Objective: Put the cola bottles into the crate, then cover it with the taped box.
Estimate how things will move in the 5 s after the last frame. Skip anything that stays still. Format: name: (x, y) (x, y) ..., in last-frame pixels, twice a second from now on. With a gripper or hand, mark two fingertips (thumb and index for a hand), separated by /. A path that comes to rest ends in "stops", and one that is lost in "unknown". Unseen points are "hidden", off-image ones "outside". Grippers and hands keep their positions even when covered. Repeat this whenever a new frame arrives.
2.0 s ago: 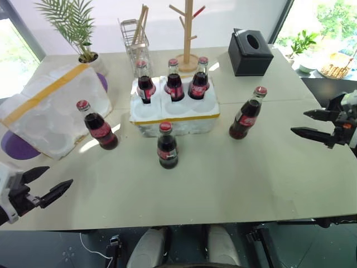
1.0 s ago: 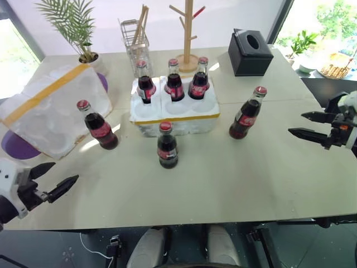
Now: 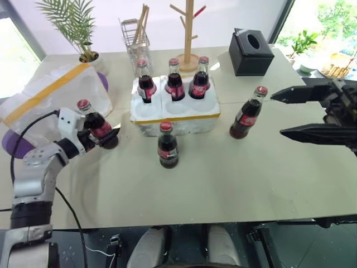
glass cola bottle: (99, 127) (111, 114) (127, 99) (143, 89) (143, 94) (144, 98) (144, 102) (139, 102) stops
glass cola bottle: (167, 147) (167, 147) (167, 147) (167, 147) (167, 147) (167, 147) (167, 147) (168, 125) (178, 60) (170, 88) (170, 98)
glass cola bottle: (247, 116) (247, 116) (247, 116) (247, 116) (247, 116) (247, 116) (247, 116) (243, 112) stops
white foam box with yellow tape: (55, 111) (54, 110) (53, 109) (53, 108) (53, 108) (53, 108) (53, 108) (49, 111) stops
left gripper: (98, 119)/(120, 128) (113, 106)/(134, 116) (130, 93)/(149, 102) (147, 86)/(164, 96) (138, 102)/(152, 118) (128, 118)/(140, 140) (122, 129)/(131, 156) (127, 126)/(135, 153) (127, 121)/(138, 148) (129, 114)/(141, 139) (142, 113)/(154, 138)
right gripper: (270, 98)/(279, 132) (259, 100)/(265, 132) (248, 104)/(249, 132) (239, 109)/(234, 133) (214, 119)/(209, 143) (189, 129)/(183, 153) (166, 136)/(160, 160) (162, 119)/(154, 134) (174, 59)/(160, 70) (167, 85)/(156, 96) (193, 105)/(182, 120)
human hand: outside outside outside outside outside outside outside (356, 141)/(352, 144) (354, 135)/(350, 142) (351, 132)/(348, 138) (351, 132)/(348, 138)

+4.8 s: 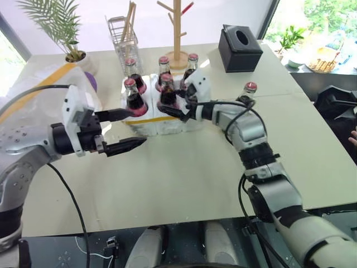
glass cola bottle: (238, 111) (244, 113) (244, 113) (243, 105) (221, 84) (201, 84) (197, 97) stops
white foam box with yellow tape: (45, 113) (50, 110) (50, 110) (50, 110) (50, 110) (49, 111) (48, 112) (48, 112) (48, 112) (48, 112) (52, 85)
left gripper: (134, 113)/(147, 138) (153, 112)/(164, 137) (167, 115)/(176, 141) (170, 114)/(178, 141) (165, 110)/(175, 136) (158, 108)/(168, 134) (131, 111)/(143, 136) (83, 125)/(94, 143) (34, 139)/(45, 150) (11, 145)/(19, 150) (23, 122)/(27, 126)
right gripper: (168, 92)/(157, 107) (230, 125)/(219, 141) (246, 114)/(229, 123) (248, 100)/(229, 106) (223, 80)/(206, 87) (202, 80)/(187, 90) (199, 86)/(185, 101) (214, 78)/(204, 102) (228, 71)/(224, 102) (239, 68)/(236, 103) (247, 82)/(241, 112)
human hand: (351, 132)/(348, 138) outside outside outside (356, 138)/(354, 142) (355, 136)/(352, 140) (354, 133)/(351, 139) (354, 133)/(351, 139) (354, 133)/(351, 139) outside outside

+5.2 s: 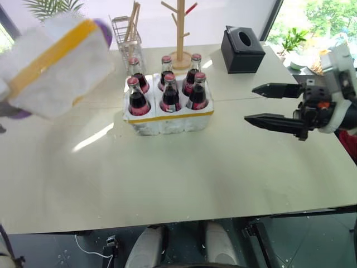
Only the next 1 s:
white foam box with yellow tape: (55, 67) (144, 41) (165, 70)
left gripper: (27, 108)/(31, 112) (91, 49)/(94, 56) (110, 70)/(112, 75)
right gripper: (251, 90)/(244, 118) (260, 93)/(250, 116) (265, 87)/(253, 109)

